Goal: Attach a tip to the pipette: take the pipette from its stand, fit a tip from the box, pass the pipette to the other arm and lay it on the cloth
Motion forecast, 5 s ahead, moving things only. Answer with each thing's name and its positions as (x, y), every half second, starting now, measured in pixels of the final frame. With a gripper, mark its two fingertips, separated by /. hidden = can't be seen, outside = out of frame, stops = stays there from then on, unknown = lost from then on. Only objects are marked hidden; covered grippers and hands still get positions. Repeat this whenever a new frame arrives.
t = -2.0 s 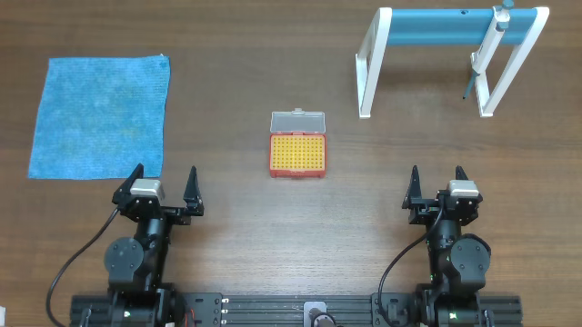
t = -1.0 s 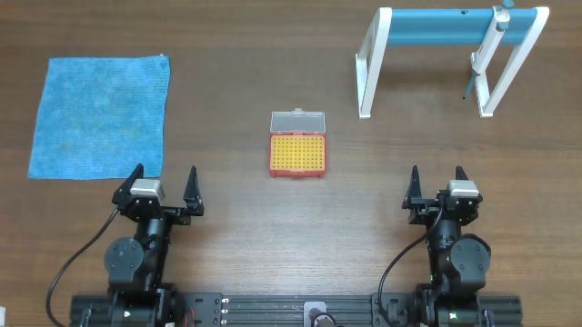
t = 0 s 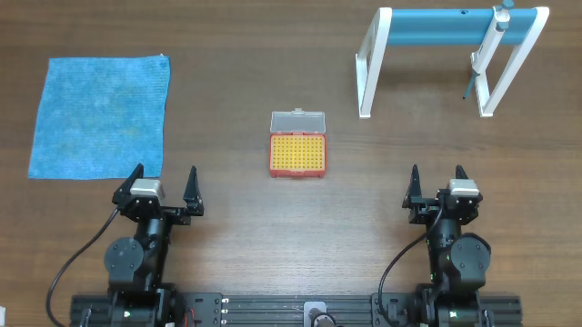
white and blue pipette: (489, 46) (489, 46) (489, 46) (489, 46) (489, 46) (489, 46) (491, 43) (510, 35) (334, 89) (286, 114) (287, 114)
robot's right gripper: (420, 167)/(459, 170) (483, 111)/(529, 114) (473, 66)/(510, 59) (466, 57)/(499, 53) (476, 53)/(498, 53) (482, 53)/(490, 53) (484, 53)/(489, 53) (502, 43)/(507, 42) (335, 87)/(338, 83) (284, 121)/(286, 118) (288, 120)/(290, 117)

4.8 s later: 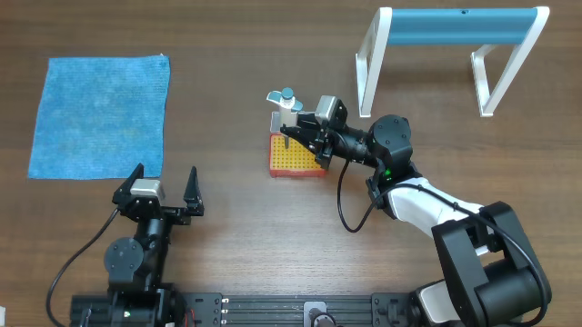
white and blue pipette: (286, 114) (288, 115) (288, 116) (288, 116) (288, 115) (288, 114) (288, 113) (289, 111) (290, 106) (287, 87) (284, 68)
yellow pipette tip: (292, 152) (292, 152) (292, 152) (292, 152) (292, 152) (292, 151) (293, 150) (294, 148) (294, 144) (289, 133) (285, 121)
robot's right gripper: (286, 121)/(288, 118) (289, 122)/(290, 119) (288, 122)/(290, 119) (288, 124)/(289, 121) (289, 123)/(291, 120) (289, 123)/(290, 120) (289, 123)/(290, 120) (289, 124)/(291, 121) (290, 110)/(292, 106) (284, 56)/(286, 52) (283, 68)/(285, 64)

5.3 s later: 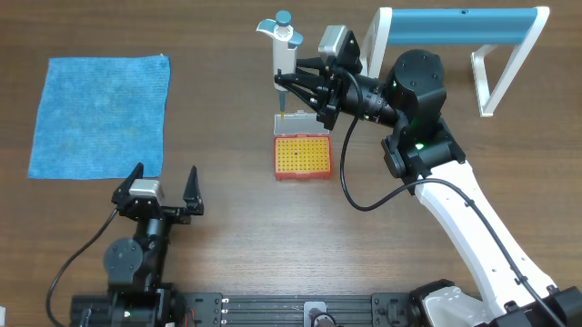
white and blue pipette: (283, 56) (279, 67) (273, 79) (262, 91) (251, 97) (246, 96) (238, 99) (226, 94) (213, 89) (223, 99) (148, 96)
yellow pipette tip: (282, 114) (278, 127) (273, 135) (263, 142) (251, 149) (247, 159) (241, 166) (230, 170) (220, 174) (236, 179) (161, 178)
robot's left gripper: (142, 160)/(191, 163) (124, 125)/(174, 126) (179, 12)/(208, 66) (224, 45)/(230, 99) (257, 75)/(252, 132) (255, 81)/(253, 117) (254, 85)/(254, 98) (256, 88)/(255, 98) (218, 61)/(219, 67) (221, 62)/(223, 60) (155, 53)/(162, 51)
robot's right gripper: (282, 70)/(284, 67) (277, 81)/(278, 77) (272, 96)/(273, 91) (259, 102)/(260, 97) (248, 107)/(249, 103) (244, 111)/(245, 106) (241, 115)/(242, 111) (240, 131)/(244, 90) (285, 112)/(294, 92) (317, 106)/(349, 99) (375, 114)/(418, 111)

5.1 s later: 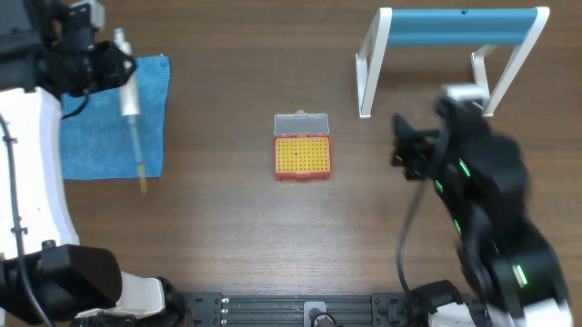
white and blue pipette: (129, 94) (111, 106) (120, 104) (132, 109) stops
yellow pipette tip: (142, 178) (114, 180) (118, 169) (129, 171) (132, 173) stops
robot's left gripper: (126, 55)/(134, 53) (104, 79)/(111, 78) (121, 66)/(129, 66) (131, 78)/(138, 77) (134, 85)/(145, 84) (96, 45)/(138, 42) outside (57, 253)/(131, 248) (61, 152)/(136, 153) (138, 153)/(189, 159) (152, 160)/(200, 167)
robot's right gripper: (401, 115)/(449, 114) (496, 224)/(551, 230) (438, 175)/(485, 176) (401, 162)/(441, 158) (389, 168)/(427, 164) (385, 174)/(423, 170) stops

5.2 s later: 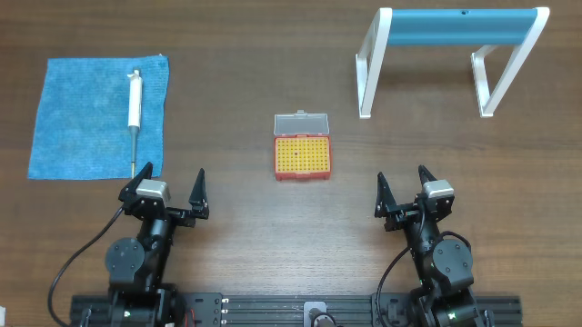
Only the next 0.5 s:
robot's right gripper: (385, 174)/(422, 170) (403, 170)/(443, 169)

